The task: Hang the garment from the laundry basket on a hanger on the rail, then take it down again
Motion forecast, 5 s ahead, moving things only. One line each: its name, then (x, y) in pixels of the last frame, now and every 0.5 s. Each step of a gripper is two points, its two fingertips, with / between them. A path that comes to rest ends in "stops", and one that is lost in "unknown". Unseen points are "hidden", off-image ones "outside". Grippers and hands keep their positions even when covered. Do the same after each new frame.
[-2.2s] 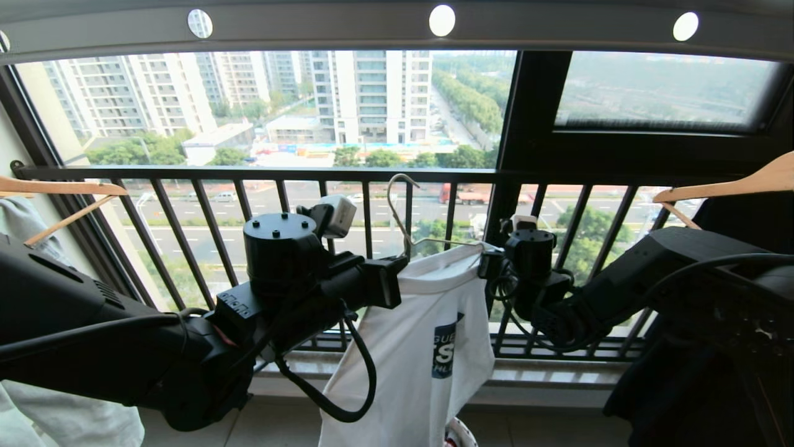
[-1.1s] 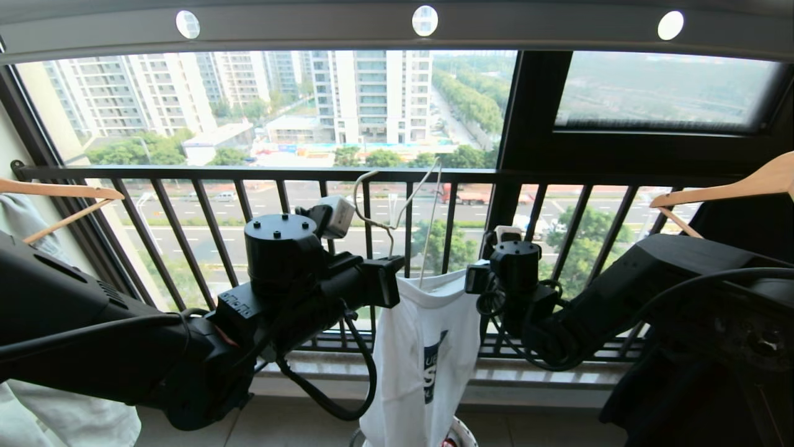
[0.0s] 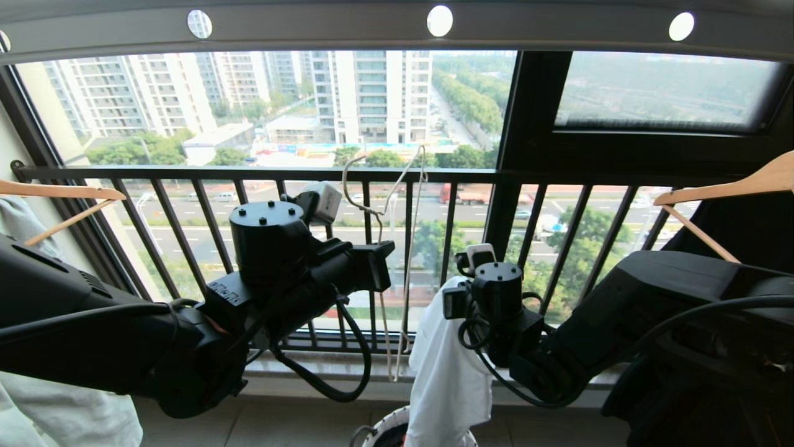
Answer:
white printed T-shirt: (447, 385) (447, 388) (443, 395) (439, 403) (437, 407) (437, 408) (437, 409) (437, 410) (436, 411) (429, 417) (419, 431)
white wire hanger: (391, 247) (379, 227) (372, 223) (366, 219) (362, 217) (361, 215) (356, 210) (351, 203) (347, 199) stops
robot's left gripper: (390, 240)/(393, 240) (377, 220)/(379, 220) (369, 218)/(372, 217) (361, 210)/(364, 210) (359, 207)/(362, 207) (357, 205)/(360, 205) (353, 200)/(356, 200) (346, 193)/(348, 193) (343, 190)/(346, 190) stops
robot's right gripper: (459, 281)/(459, 281) (455, 288)/(456, 287) (449, 326)/(449, 325) (443, 337)/(444, 337) (438, 337)/(439, 336) (439, 341)/(439, 340) (442, 347)/(443, 347) (439, 345)/(439, 344) (436, 345)/(436, 344) (433, 346)/(436, 340) (429, 355)/(444, 331)

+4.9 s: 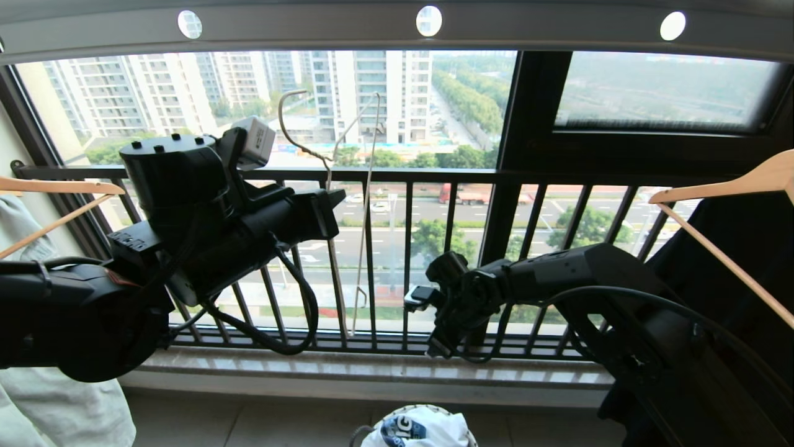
white wire hanger: (344, 199) (344, 201) (346, 237) (329, 294) (258, 339) (132, 330) (48, 270) (50, 237) (38, 229) (31, 218) (35, 211)
robot's left gripper: (340, 190)/(343, 189) (340, 192)/(343, 192) (346, 220)/(349, 220) (347, 271)/(350, 272) (250, 340)/(254, 340) (113, 327)/(117, 327) (42, 241)/(48, 241) (51, 216)/(57, 216) (24, 204)/(30, 203) (8, 193)/(15, 192) (20, 181)/(26, 180)
robot's right gripper: (429, 355)/(443, 332) (433, 355)/(450, 331) (462, 361)/(463, 360) (507, 357)/(508, 356) (556, 365)/(557, 364) (538, 358)/(539, 357) (519, 347)/(520, 346) (498, 363)/(499, 362) stops

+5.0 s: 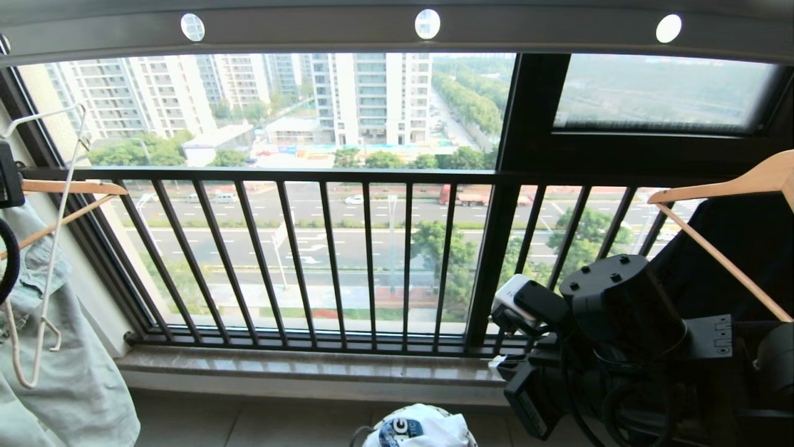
white wire hanger: (35, 211) (50, 215) (72, 205) (77, 200) (71, 194) (74, 197) (77, 202) stops
robot's left gripper: (20, 181)/(26, 180) (40, 184)/(45, 183) (61, 181)/(66, 180) (68, 173)/(72, 172) (58, 166)/(63, 165) (63, 171)/(68, 169) (70, 176)/(74, 174) (75, 184)/(79, 183) (82, 190)/(86, 189) (83, 191)/(87, 190) (76, 185)/(80, 184)

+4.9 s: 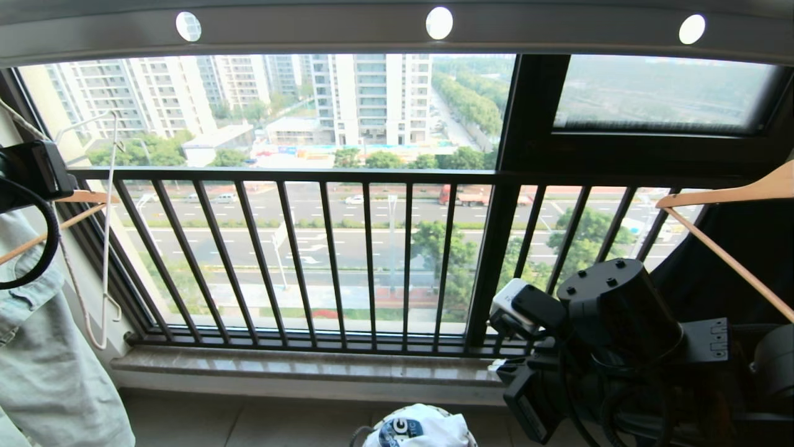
white wire hanger: (78, 204) (76, 200) (74, 200) (69, 211) (63, 217) (68, 216) (83, 209) (94, 202) (83, 202) (67, 211) (69, 209)
robot's left gripper: (77, 187)/(81, 186) (73, 178)/(78, 176) (73, 178)/(77, 177) (54, 184)/(98, 173) (34, 184)/(105, 165) (27, 193)/(87, 175) outside outside outside outside outside
robot's right gripper: (497, 372)/(498, 371) (497, 372)/(498, 371) (497, 372)/(498, 371) (497, 372)/(498, 371) (497, 372)/(498, 371) (498, 372)/(499, 371) (518, 361)/(519, 360) (603, 357)/(604, 356) outside outside outside

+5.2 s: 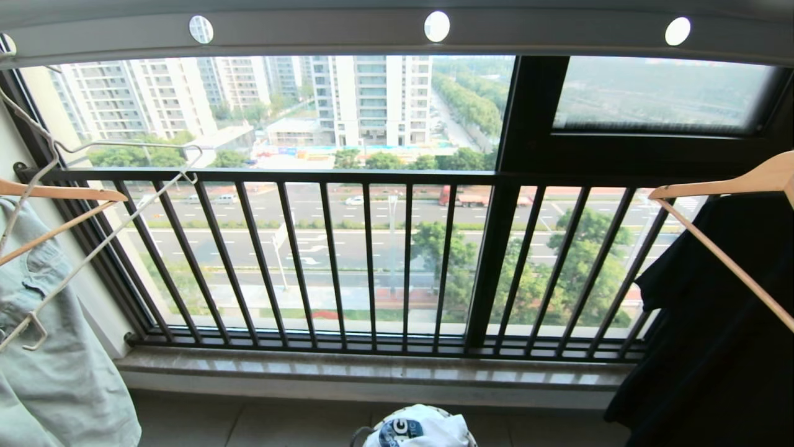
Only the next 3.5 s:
white wire hanger: (74, 205) (80, 196) (85, 186) (89, 178) (91, 178) (88, 178) (83, 180) (78, 185)

